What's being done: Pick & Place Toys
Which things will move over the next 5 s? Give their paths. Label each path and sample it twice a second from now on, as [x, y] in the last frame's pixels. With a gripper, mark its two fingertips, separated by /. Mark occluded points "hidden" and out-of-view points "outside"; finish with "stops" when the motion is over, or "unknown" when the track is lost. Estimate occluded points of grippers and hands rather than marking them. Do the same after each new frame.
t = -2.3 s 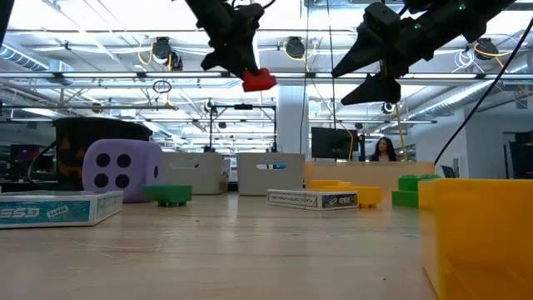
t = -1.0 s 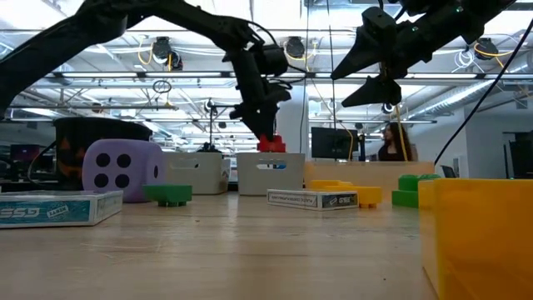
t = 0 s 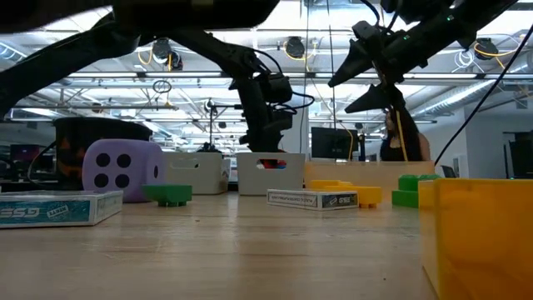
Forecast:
robot's left gripper: [270, 167]/[275, 167] [272, 169]/[277, 168] [271, 177]/[276, 177] [271, 177]/[278, 176] [264, 168]/[273, 167] [278, 99]/[286, 89] outside outside [260, 16]/outside stops
robot's right gripper: [328, 87]/[344, 111] [327, 86]/[344, 111] [327, 86]/[344, 112] [327, 86]/[344, 112] [327, 86]/[344, 112] [327, 85]/[343, 111] [327, 84]/[343, 111] [328, 80]/[342, 108] [357, 110]/[366, 130] [395, 121]/[388, 141] [525, 120]/[487, 136]

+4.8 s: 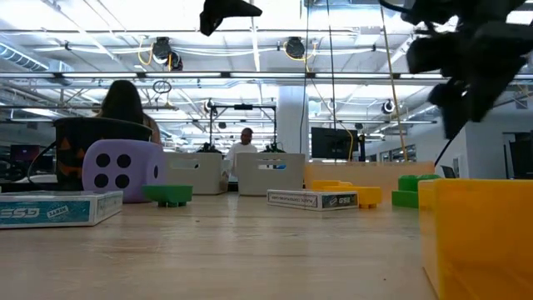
green toy block: hidden hidden hidden hidden hidden hidden hidden [488, 158] [382, 84] [309, 20] [301, 0]
robot's left gripper: [261, 14]/outside [260, 16]/outside [260, 18]/outside [260, 20]/outside [258, 23]/outside [256, 26]/[261, 3] [256, 26]/[261, 3] [256, 29]/[261, 7] [260, 25]/[265, 2] [267, 12]/outside [296, 2]/outside
robot's right gripper: [476, 121]/[452, 138] outside/[497, 138] outside/[528, 173] outside outside outside outside [486, 159]/[478, 161] [347, 80]/[348, 87] [302, 1]/[303, 12] outside

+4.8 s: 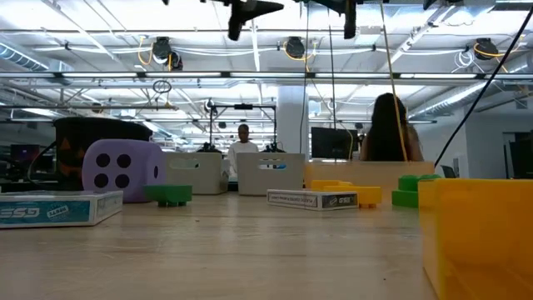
green toy block: [301, 0] [300, 0] [300, 0] [300, 0] [297, 1] [293, 4] [291, 17] [289, 32] [290, 37] [292, 35] [293, 34]
robot's left gripper: [284, 6]/outside [306, 3]/outside [310, 0]/outside outside outside [304, 8]/outside [276, 20]/[278, 16] [278, 36]/[275, 39] [284, 47]/[279, 51] [288, 43]/[283, 48] [287, 44]/[282, 48]
robot's right gripper: outside outside outside outside outside outside outside/[309, 12] outside/[298, 29] [298, 21]/[299, 52] [294, 18]/[295, 52] [285, 18]/[286, 51]

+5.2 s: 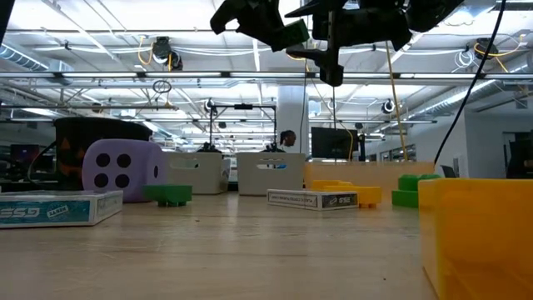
green toy block: [292, 33] [293, 34] [293, 35] [294, 38] [296, 48] [298, 57] [297, 54] [296, 48] stops
robot's left gripper: [287, 44]/[282, 48] [287, 43]/[282, 47] [293, 37]/[286, 44] [290, 28]/[285, 33] outside outside [297, 24]/[297, 8] [297, 31]/[297, 15] [295, 44]/[297, 23] [292, 57]/[294, 37] [292, 53]/[294, 41]
robot's right gripper: [285, 18]/[286, 51] [285, 27]/[286, 45] [286, 26]/[286, 44] [289, 28]/[288, 46] [292, 34]/[292, 51] [295, 66]/[296, 79] [294, 49]/[294, 61] stops

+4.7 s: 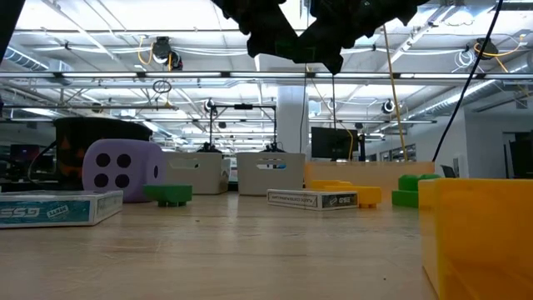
green toy block: [295, 47] [295, 48] [295, 49] [295, 51] [295, 56] [290, 70] [276, 106] [264, 126] [266, 145] [268, 160] hidden
robot's left gripper: [292, 56]/[294, 39] [292, 53]/[293, 43] [290, 56]/[291, 44] [291, 55]/[292, 45] [288, 59]/[290, 50] [282, 69]/[288, 61] [269, 109]/[277, 105] [259, 127]/[269, 123] [268, 158]/[278, 154] [264, 161]/[273, 159] [272, 174]/[280, 173]
robot's right gripper: [293, 48]/[293, 59] [294, 50]/[294, 61] [293, 49]/[293, 60] [293, 48]/[293, 61] [301, 48]/[300, 67] [322, 66]/[325, 81] [331, 81]/[338, 97] stops

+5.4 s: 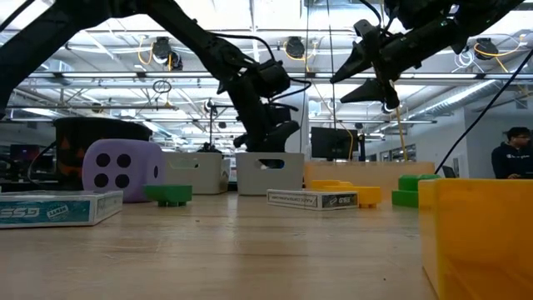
robot's left gripper: [276, 168]/[286, 167] [276, 168]/[287, 167] [274, 137]/[287, 134] [268, 36]/[276, 21] [262, 5]/outside [251, 3]/outside [215, 44]/[220, 26] [155, 85]/[155, 71] [127, 59]/[120, 44] [132, 53]/[125, 40] [139, 64]/[130, 46]
robot's right gripper: [330, 83]/[339, 100] [330, 83]/[339, 100] [329, 82]/[338, 99] [329, 82]/[338, 99] [338, 54]/[342, 72] [378, 52]/[375, 71] [371, 55]/[365, 73] [318, 28]/[323, 49] [286, 29]/[296, 51] [273, 31]/[285, 52] [273, 34]/[285, 52]

